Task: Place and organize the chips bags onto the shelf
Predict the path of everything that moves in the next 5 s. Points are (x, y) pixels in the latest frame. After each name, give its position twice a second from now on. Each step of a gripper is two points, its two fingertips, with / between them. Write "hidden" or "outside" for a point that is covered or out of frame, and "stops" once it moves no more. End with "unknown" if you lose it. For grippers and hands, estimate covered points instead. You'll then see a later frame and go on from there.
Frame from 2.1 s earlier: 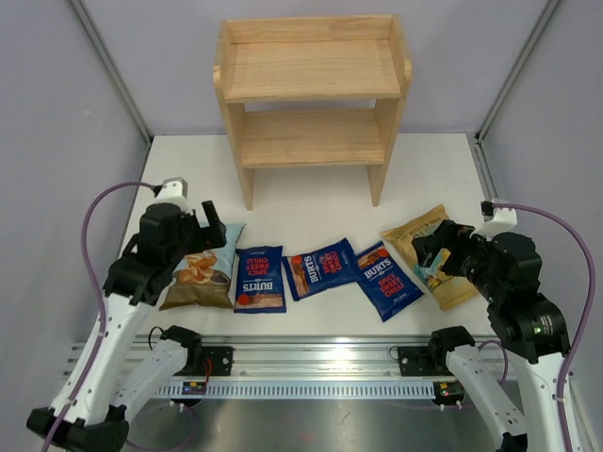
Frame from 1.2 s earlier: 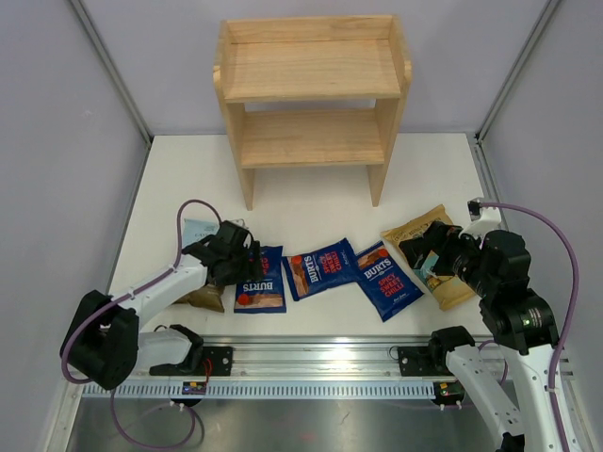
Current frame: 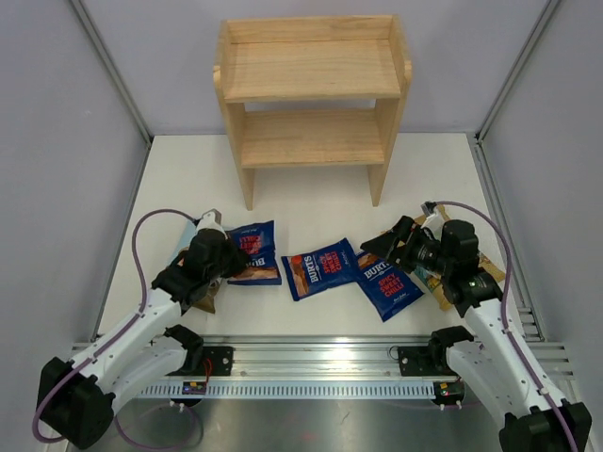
blue Burts chips bag: (252, 254) (260, 218) (267, 208) (267, 204) (281, 194) (278, 198) (268, 210) (269, 210) (272, 208) (274, 207) (294, 162)
robot's left gripper: (249, 257)/(249, 257) (256, 226)/(256, 225) (267, 216)/(267, 216) (266, 216)/(266, 216) (247, 218)/(255, 208) (254, 209)/(260, 220) (264, 213)/(264, 240) (254, 208)/(254, 232) (251, 208)/(251, 211) (258, 201)/(258, 204) (243, 187)/(256, 191)
robot's right gripper: (362, 246)/(377, 255) (305, 272)/(318, 269) (275, 247)/(294, 234) (272, 225)/(282, 219) (285, 213)/(286, 212) (294, 206)/(295, 205) (287, 221)/(287, 220) (288, 225)/(288, 224) (301, 232)/(296, 213) (294, 212)/(292, 207) (297, 196)/(297, 196)

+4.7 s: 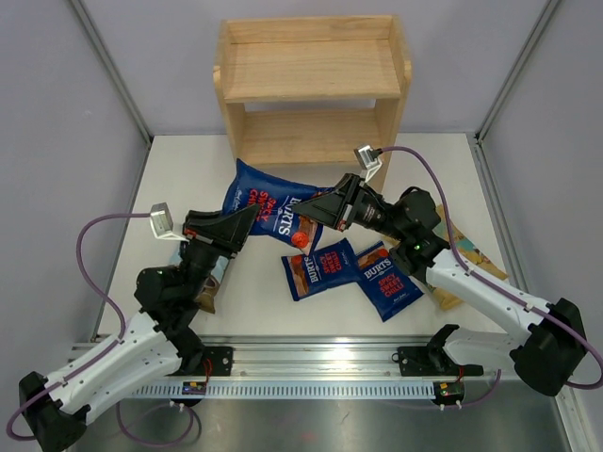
blue Burts chips bag: (275, 206) (308, 132) (338, 63) (351, 55) (354, 60) (363, 62) stops
robot's left gripper: (255, 200)/(257, 202) (213, 183)/(233, 177) (184, 201)/(214, 195) (174, 213)/(209, 210) (176, 217)/(210, 217) (183, 222)/(216, 222) (188, 224)/(221, 225) (221, 224)/(257, 230) (281, 237)/(308, 250) (312, 239)/(333, 252) (326, 256)/(333, 262)
robot's right gripper: (294, 205)/(294, 205) (313, 160)/(313, 160) (350, 64)/(351, 66) (360, 59)/(360, 65) (371, 70)/(373, 82) (382, 81)/(382, 81) (385, 66)/(385, 83) (390, 73)/(395, 109) (386, 178)/(413, 185) (361, 275)/(371, 253) (371, 294)/(377, 263)

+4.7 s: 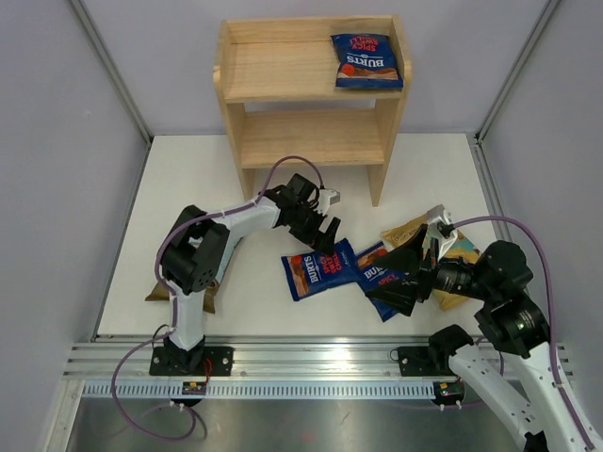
blue Burts chips bag: (322, 269) (321, 269) (319, 252) (320, 237) (321, 229) (320, 236) (319, 244) (308, 230) (278, 193) (262, 182) (257, 181)
robot's left gripper: (313, 242)/(333, 255) (327, 260)/(330, 262) (321, 239)/(322, 239) (310, 217)/(310, 217) (311, 216)/(312, 216) (276, 209)/(298, 225) (308, 243)/(312, 264) (303, 241)/(303, 242) (273, 200)/(273, 200) (261, 193)/(261, 193) (255, 190)/(256, 190)
robot's right gripper: (367, 289)/(373, 261) (369, 287)/(378, 259) (350, 257)/(366, 253) (336, 249)/(347, 244) (319, 249)/(320, 247) (320, 252)/(320, 249) (326, 264)/(325, 259) (328, 264)/(328, 235) (310, 237)/(315, 228) (300, 205)/(300, 197) (280, 202)/(280, 198)

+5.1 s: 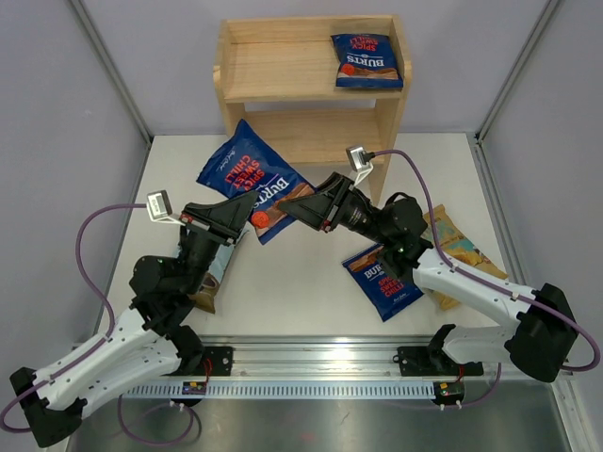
blue Burts chips bag: (256, 181) (262, 171) (284, 75) (290, 55) (306, 59) (309, 61) (309, 65) (317, 49) (315, 48) (313, 55) (311, 62)
robot's left gripper: (256, 190)/(257, 190) (231, 194)/(239, 189) (187, 220)/(205, 210) (159, 229)/(180, 222) (152, 233)/(174, 227) (154, 235)/(176, 229) (155, 235)/(177, 229) stops
robot's right gripper: (279, 204)/(279, 200) (280, 192)/(281, 191) (290, 96)/(291, 99) (288, 70)/(290, 75) (310, 67)/(311, 73) (310, 66)/(316, 88) (322, 89)/(324, 96) (331, 68)/(333, 74) (331, 71)/(332, 76) (330, 77)/(331, 83) (324, 75)/(328, 94)

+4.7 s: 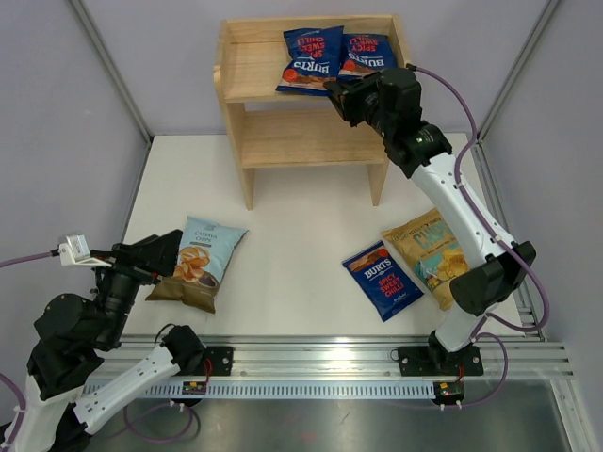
blue Burts chips bag: (311, 61) (310, 62) (306, 68) (304, 66) (301, 63) stops
robot's left gripper: (158, 235)/(179, 230) (159, 235)/(180, 230) (163, 235)/(184, 230) (167, 236)/(189, 231) (167, 236)/(189, 231) (166, 237)/(188, 232) (171, 237)/(194, 233) (225, 229)/(255, 236) (289, 234)/(315, 247) (299, 242)/(325, 252) (285, 247)/(309, 260)
robot's right gripper: (327, 86)/(328, 92) (324, 74)/(329, 99) (328, 98)/(331, 111) (326, 96)/(327, 102) (321, 94)/(321, 97) (321, 90)/(321, 95) (319, 83)/(321, 113) (338, 131)/(358, 150) (373, 235)/(405, 241) (379, 251)/(409, 262) (371, 253)/(395, 257)

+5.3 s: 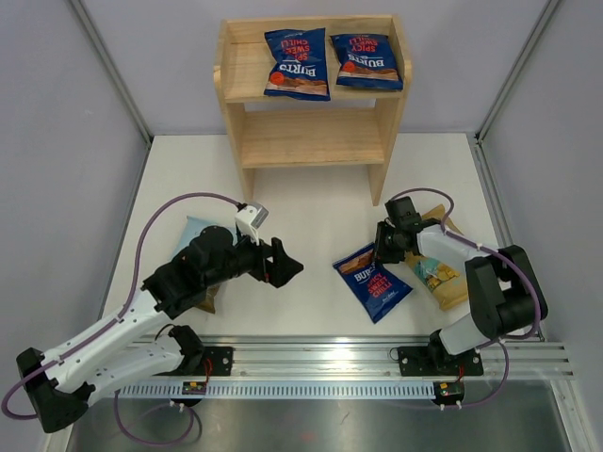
blue Burts chips bag: (372, 282) (366, 274) (358, 252) (351, 228) (352, 226) (347, 231) (344, 242) (352, 249) (357, 241) (355, 212) (350, 172)
robot's left gripper: (278, 252)/(303, 266) (277, 250)/(302, 263) (288, 256)/(311, 266) (320, 245)/(335, 259) (346, 239)/(350, 242) (341, 245)/(341, 245) (332, 264)/(331, 265) (345, 253)/(345, 254) (344, 249)/(344, 251) (314, 226)/(320, 250) (315, 207)/(315, 235)
robot's right gripper: (372, 260)/(378, 261) (366, 248)/(366, 248) (361, 227)/(361, 227) (361, 203)/(361, 203) (365, 202)/(365, 202) (363, 198)/(372, 208) (360, 238)/(359, 220) (363, 240)/(357, 226) (360, 230)/(360, 229) (364, 203)/(363, 203) (356, 158)/(355, 158)

